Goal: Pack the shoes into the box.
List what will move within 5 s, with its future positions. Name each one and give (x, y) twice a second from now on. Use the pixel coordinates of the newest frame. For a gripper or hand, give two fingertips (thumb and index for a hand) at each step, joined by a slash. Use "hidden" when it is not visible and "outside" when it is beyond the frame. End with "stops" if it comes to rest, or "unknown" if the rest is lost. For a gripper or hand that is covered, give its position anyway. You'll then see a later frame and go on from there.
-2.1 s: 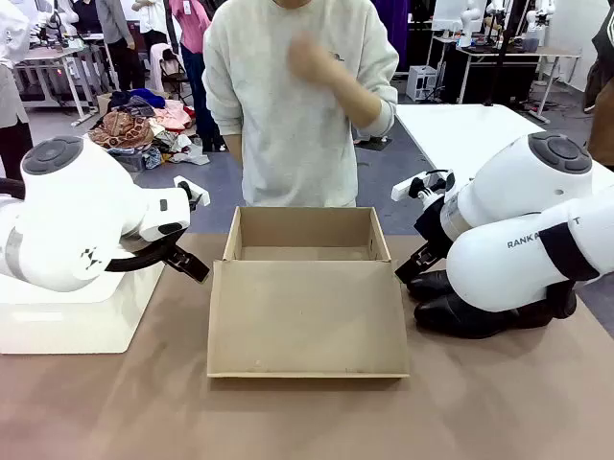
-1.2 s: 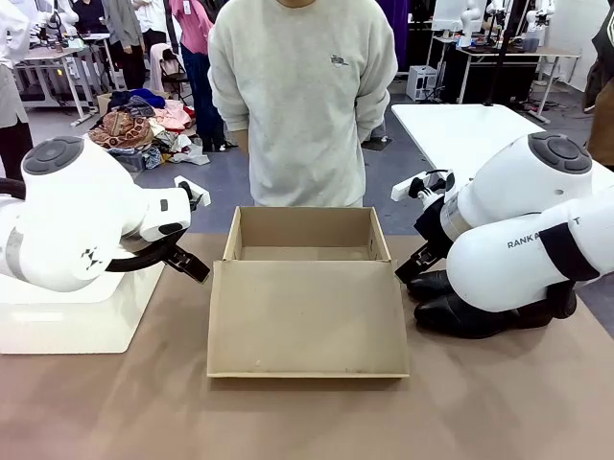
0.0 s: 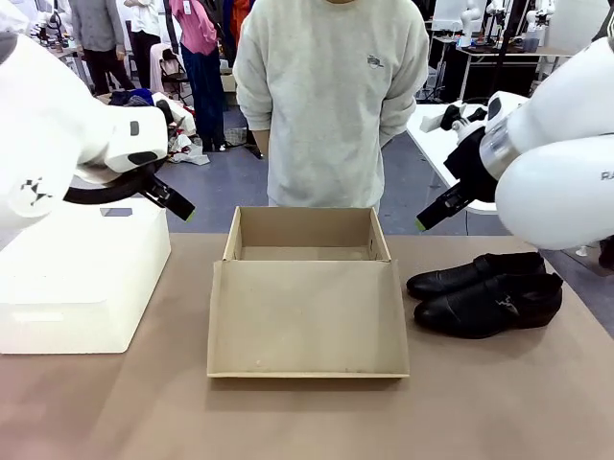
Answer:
white tissue paper: (73, 263) (73, 263) (73, 263) (73, 263) (73, 263) (73, 263) (84, 214) (140, 123) (210, 102) (264, 136) (280, 185)
hand on the left: outside outside outside outside (201, 191)/(189, 203) (89, 268)/(56, 275) (95, 136)/(85, 136) outside outside (236, 56)/(234, 49) (263, 121)/(261, 124)
hand on the right: outside outside outside outside outside (367, 205)/(371, 212) (341, 194)/(342, 205) (261, 151)/(258, 161) (262, 141)/(263, 148) (319, 158)/(324, 165) (310, 146)/(310, 160)
robot's left gripper: (190, 218)/(156, 193) (185, 207)/(155, 177) (174, 189)/(155, 159) (170, 162)/(153, 135) stops
robot's right gripper: (452, 205)/(417, 226) (455, 187)/(423, 211) (475, 160)/(449, 186) (467, 162)/(448, 187) (466, 163)/(449, 188) (466, 163)/(449, 188) (484, 156)/(473, 184) (508, 149)/(508, 182) (523, 170)/(537, 202) (524, 172)/(539, 203) (516, 170)/(526, 204)

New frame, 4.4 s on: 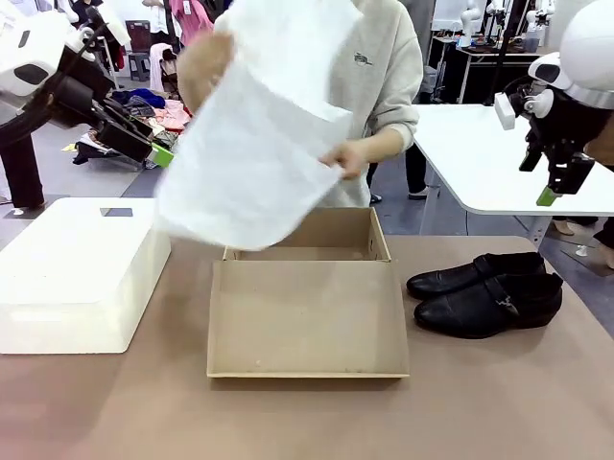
white tissue paper: (261, 126) (277, 175) (293, 224) (309, 272) (309, 288) stops
hand on the left: (231, 43)/(228, 34) (257, 108)/(256, 109) (284, 173)/(283, 184) (310, 238)/(310, 259) (320, 286)/(300, 317) (295, 269)/(286, 297) (294, 253)/(283, 268) (276, 242)/(270, 253) (276, 212)/(274, 225) (276, 206)/(274, 219) (271, 182)/(265, 192)
hand on the right: (321, 160)/(327, 166) (312, 148)/(313, 161) (302, 136)/(298, 156) (293, 125)/(284, 151) (305, 209)/(308, 218) (275, 231)/(273, 244) (293, 244)/(288, 259) (307, 236)/(306, 247) (323, 212)/(330, 224) (340, 213)/(349, 227) (377, 212)/(386, 226)
robot's right gripper: (525, 173)/(539, 204) (517, 169)/(529, 201) (519, 191)/(527, 224) (515, 207)/(529, 236) (514, 214)/(527, 242) (512, 214)/(526, 242) (509, 223)/(522, 250) (503, 231)/(517, 258) (500, 237)/(514, 263) (496, 239)/(510, 265) (495, 248)/(508, 273)

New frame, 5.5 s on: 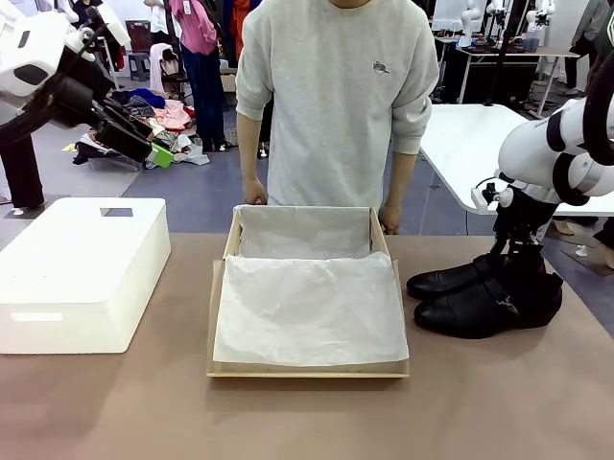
black leather shoe: (483, 277) (483, 276) (484, 264) (484, 221) (455, 193) (425, 181) (425, 183) (409, 184) (370, 198) (332, 213) (323, 222)
robot's right gripper: (495, 256)/(504, 271) (499, 264)/(500, 267) (503, 252)/(503, 253) (511, 211)/(512, 212) (483, 181)/(484, 182) (449, 168)/(449, 169) (449, 169)/(449, 170) (431, 171)/(431, 171) (377, 179)/(377, 180) (351, 200)/(351, 201) (346, 213)/(346, 214)

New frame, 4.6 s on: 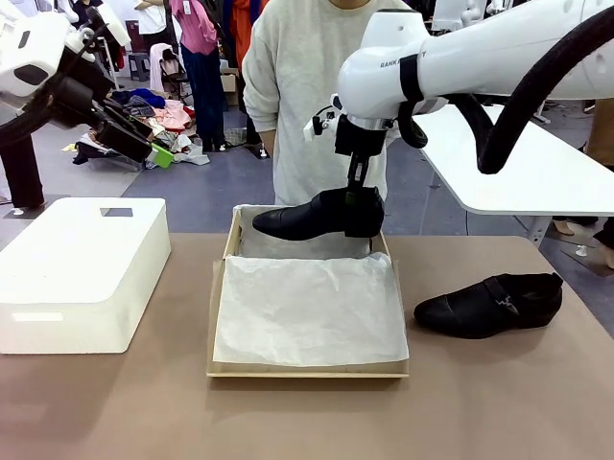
black leather shoe: (324, 216) (323, 224) (321, 232) (316, 241) (313, 245) (316, 257) (316, 257) (316, 257) (316, 257) (316, 257) (312, 249)
hand on the left: outside outside outside outside outside outside outside (276, 203)/(272, 212) (282, 191)/(279, 203) (289, 179)/(287, 195) (288, 198)/(290, 214)
hand on the right: outside outside outside outside outside outside outside outside outside (339, 208)/(341, 218) (331, 221)/(336, 233)
robot's right gripper: (349, 203)/(349, 204) (345, 215)/(345, 216) (345, 219)/(345, 219) (338, 229)/(338, 229) (333, 233)/(333, 234) (333, 225)/(331, 234) (334, 205)/(331, 224) (348, 191)/(346, 212) (398, 176)/(403, 200) (442, 185)/(449, 211) (454, 203)/(463, 229)

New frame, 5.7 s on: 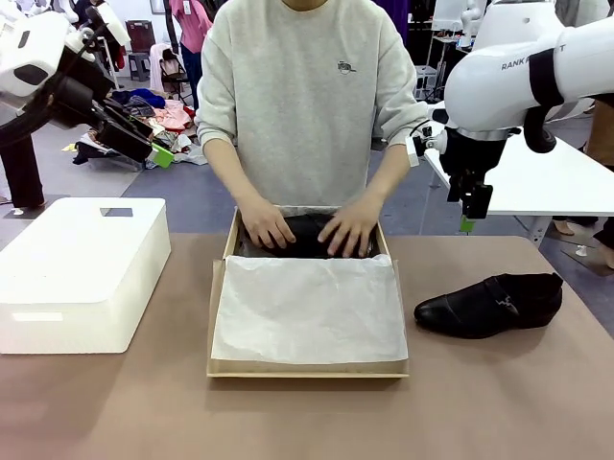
hand on the left: (287, 225)/(294, 241) (286, 236)/(293, 251) (296, 218)/(293, 243) (271, 199)/(263, 218) (249, 185)/(239, 200) (265, 198)/(260, 213) (290, 223)/(280, 241) (291, 238)/(279, 259) (293, 210)/(283, 224) (281, 191)/(273, 200) (262, 204)/(255, 214)
hand on the right: (319, 240)/(330, 254) (322, 251)/(334, 259) (323, 256)/(333, 261) (340, 214)/(351, 223) (356, 180)/(365, 193) (340, 200)/(344, 215) (318, 231)/(331, 248) (322, 244)/(339, 261) (353, 234)/(363, 246) (381, 224)/(386, 233) (383, 228)/(388, 235)
robot's right gripper: (454, 204)/(463, 231) (482, 216)/(493, 243) (515, 238)/(527, 267) (521, 246)/(534, 275) (521, 246)/(534, 275) (521, 247)/(534, 276) (522, 252)/(535, 280) (516, 257)/(527, 285) (511, 265)/(524, 293) (510, 274)/(521, 299) (511, 285)/(516, 296)

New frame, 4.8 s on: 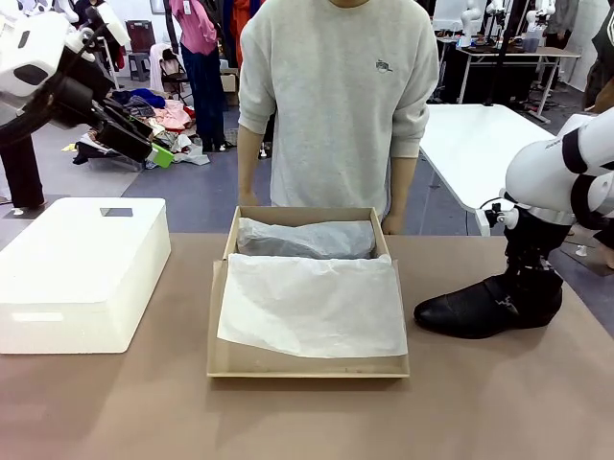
black leather shoe: (493, 307) (492, 305) (495, 296) (502, 258) (499, 233) (495, 231) (487, 223) (465, 207) (446, 208) (435, 207) (424, 206)
robot's right gripper: (508, 282)/(515, 298) (515, 290)/(516, 293) (521, 285)/(521, 286) (533, 248)/(533, 248) (532, 231)/(532, 231) (530, 231)/(530, 232) (524, 225)/(524, 225) (499, 206)/(497, 207) (462, 211)/(460, 211) (443, 205)/(441, 206) (444, 208)/(442, 209)

